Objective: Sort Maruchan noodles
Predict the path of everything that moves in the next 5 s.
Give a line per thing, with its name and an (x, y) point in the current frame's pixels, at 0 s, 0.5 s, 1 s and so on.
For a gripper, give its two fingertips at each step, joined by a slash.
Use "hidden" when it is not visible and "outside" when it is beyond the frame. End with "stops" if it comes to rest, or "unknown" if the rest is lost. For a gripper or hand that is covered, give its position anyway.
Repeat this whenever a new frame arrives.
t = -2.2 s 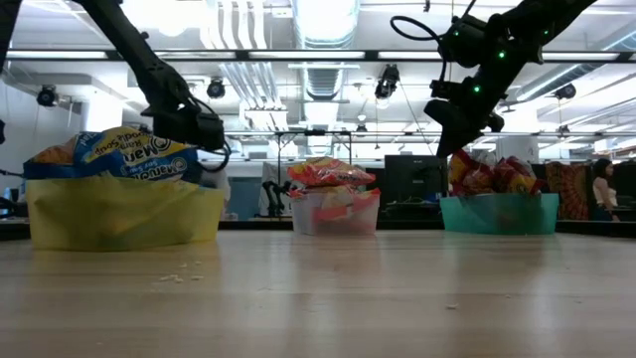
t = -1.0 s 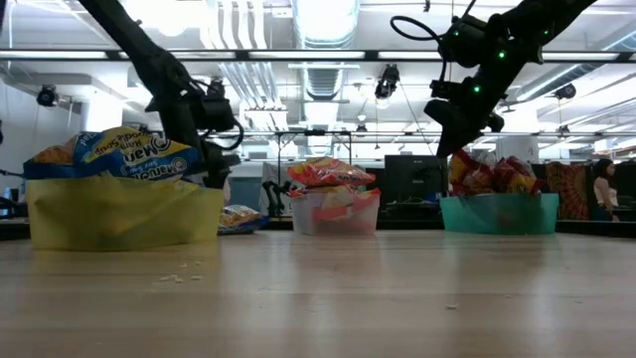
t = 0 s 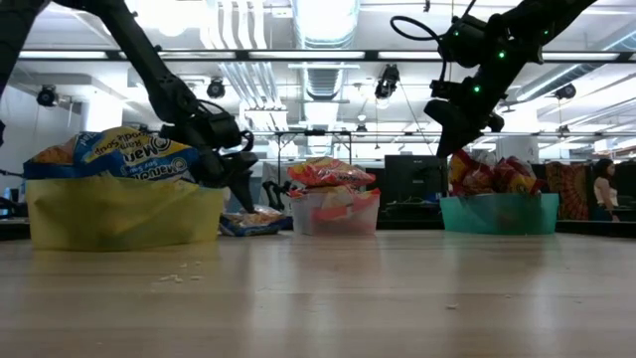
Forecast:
blue Maruchan noodle packet: (254, 222) (253, 221) (250, 208) (232, 160) (190, 114) (143, 122) (135, 139) (141, 143) stops
blue Maruchan noodle packet: (135, 159) (135, 159) (135, 159) (135, 159) (135, 159) (135, 164) (135, 175) stops
robot's left gripper: (228, 234)/(251, 217) (237, 229)/(245, 223) (241, 207)/(242, 207) (227, 161)/(227, 160) (178, 107)/(178, 106) (135, 122)/(137, 120) (120, 155)/(123, 154) (125, 134)/(142, 128) (126, 105)/(149, 99) (151, 130)/(172, 118) (165, 130)/(180, 113)

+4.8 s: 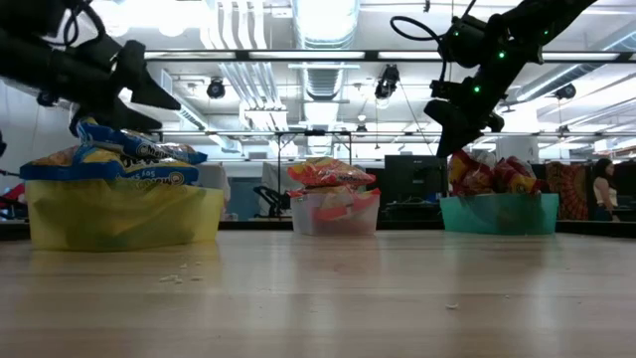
robot's right gripper: (440, 166)/(443, 166) (440, 166)/(443, 166) (440, 166)/(443, 166) (440, 166)/(443, 166) (440, 166)/(443, 166) (432, 114)/(435, 117) (471, 91)/(472, 95) (496, 63)/(495, 67) (490, 73)/(489, 77) stops

